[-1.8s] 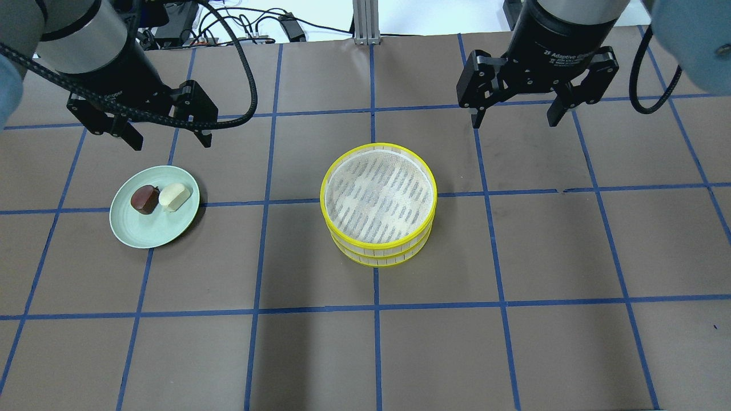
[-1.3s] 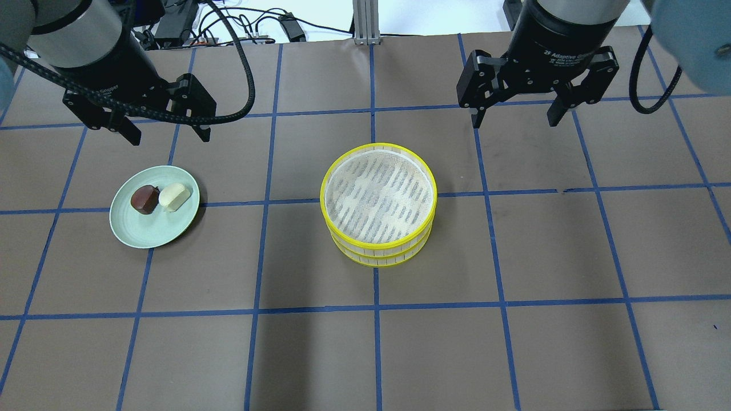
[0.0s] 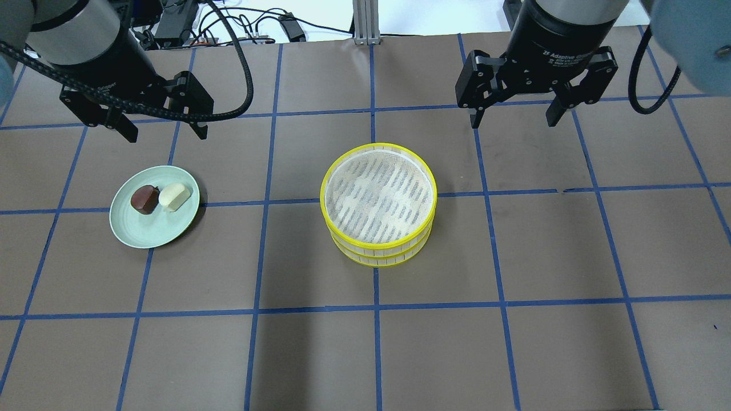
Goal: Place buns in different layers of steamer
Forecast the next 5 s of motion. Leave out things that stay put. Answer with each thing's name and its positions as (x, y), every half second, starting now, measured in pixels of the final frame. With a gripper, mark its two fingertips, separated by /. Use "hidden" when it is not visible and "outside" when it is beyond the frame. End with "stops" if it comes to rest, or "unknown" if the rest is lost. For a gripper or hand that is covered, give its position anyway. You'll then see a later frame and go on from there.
yellow-rimmed steamer layer: (378, 198) (378, 198) (378, 198) (378, 198) (378, 198) (378, 198) (378, 198) (379, 198) (381, 194) (394, 180) (448, 163)
left gripper: (134, 142)/(203, 138) (121, 144)/(189, 140) (112, 148)/(176, 146) (106, 152)/(164, 156) (102, 158)/(153, 166) (129, 170)/(171, 181) (144, 178)/(178, 189) (155, 184)/(181, 195) (162, 187)/(183, 198) (162, 187)/(182, 197) (159, 185)/(177, 193)
right gripper: (475, 128)/(552, 126) (477, 128)/(552, 126) (471, 134)/(543, 133) (460, 145)/(526, 144) (447, 158)/(507, 158) (423, 181)/(474, 184) (423, 190)/(457, 192) (431, 193)/(445, 194) (435, 190)/(443, 191) (451, 178)/(459, 180) (513, 158)/(523, 158)

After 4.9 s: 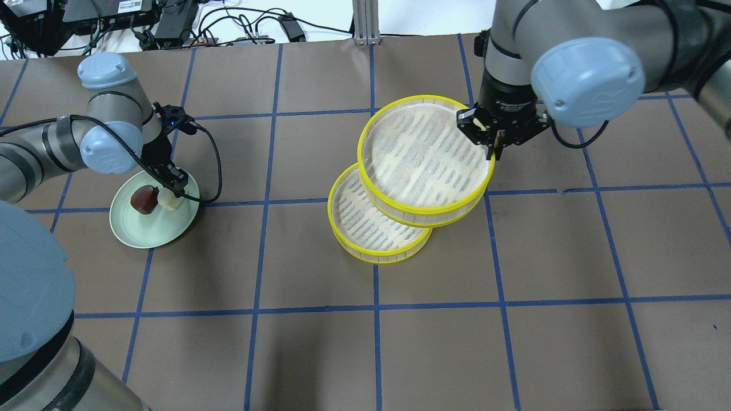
yellow-rimmed steamer layer: (426, 161) (530, 172) (568, 178) (573, 182) (573, 183) (573, 183) (534, 175) (477, 163) (420, 151) (398, 168) (380, 189)
white bun: (169, 198) (159, 184) (172, 162) (264, 149) (339, 165) (365, 187) (370, 194) (370, 194) (370, 194) hidden hidden
left gripper: (161, 187)/(179, 196) (152, 175)/(168, 182) (164, 154)/(181, 158) (255, 142)/(273, 145) (329, 155)/(348, 157) (353, 174)/(375, 177) (326, 172)/(354, 175) (280, 159)/(316, 165) (235, 146)/(278, 154) (184, 156)/(223, 165) (133, 169)/(165, 178)
right gripper: (489, 158)/(498, 159) (604, 158)/(617, 157) (643, 155)/(656, 153) (648, 160)/(662, 157) (649, 160)/(662, 158) (649, 160)/(662, 158) (606, 154)/(618, 152) (543, 145)/(553, 144) (480, 137)/(488, 137) (455, 155)/(463, 155) (434, 177)/(442, 177)

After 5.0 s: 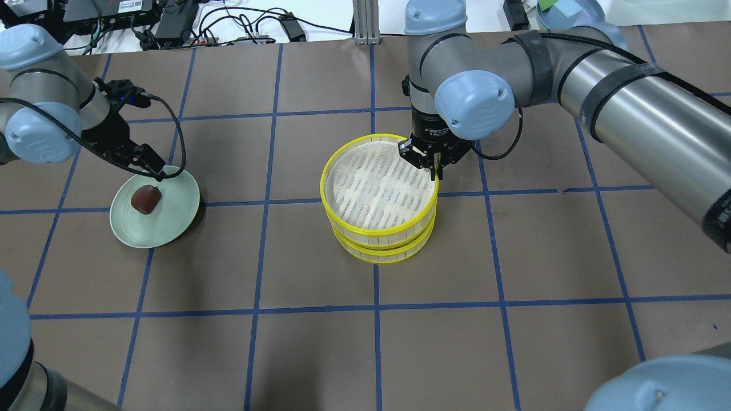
brown bun: (145, 199) (144, 199) (143, 200) (142, 200) (137, 182) (164, 158) (229, 145) (270, 145) (329, 160) (356, 174) (375, 179)
left gripper: (129, 170)/(161, 179) (130, 180)/(159, 190) (131, 190)/(157, 202) (133, 193)/(150, 201) (129, 176)/(145, 183) (155, 153)/(174, 157) (220, 139)/(238, 144) (260, 141)/(279, 144) (317, 156)/(348, 158) (341, 168)/(387, 171) (294, 158)/(346, 157)
right gripper: (433, 178)/(441, 178) (434, 182)/(442, 182) (436, 185)/(444, 185) (427, 190)/(454, 187) (418, 174)/(467, 167) (428, 134)/(490, 129) (452, 110)/(524, 107) (464, 117)/(537, 114) (477, 141)/(550, 136) (483, 143)/(556, 138) (486, 140)/(559, 135)

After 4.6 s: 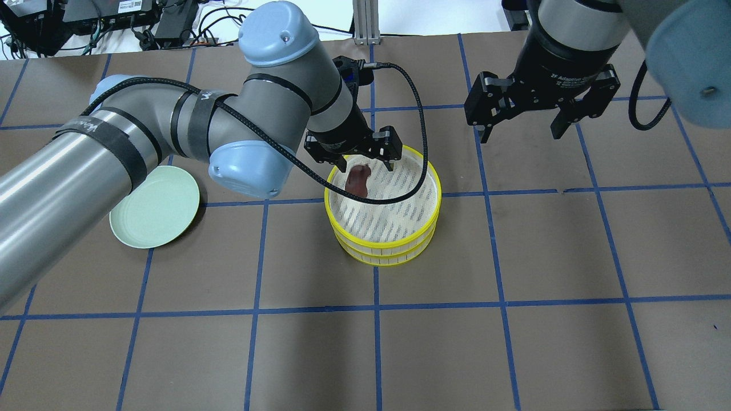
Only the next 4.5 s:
brown bun: (359, 180) (379, 179) (400, 177) (411, 176) stops
left gripper: (342, 170)/(391, 170) (279, 155)/(333, 153) (217, 139)/(275, 137) (154, 130)/(217, 126) (96, 130)/(165, 125) (109, 137)/(178, 131) (127, 139)/(196, 132) (135, 144)/(202, 138) stops

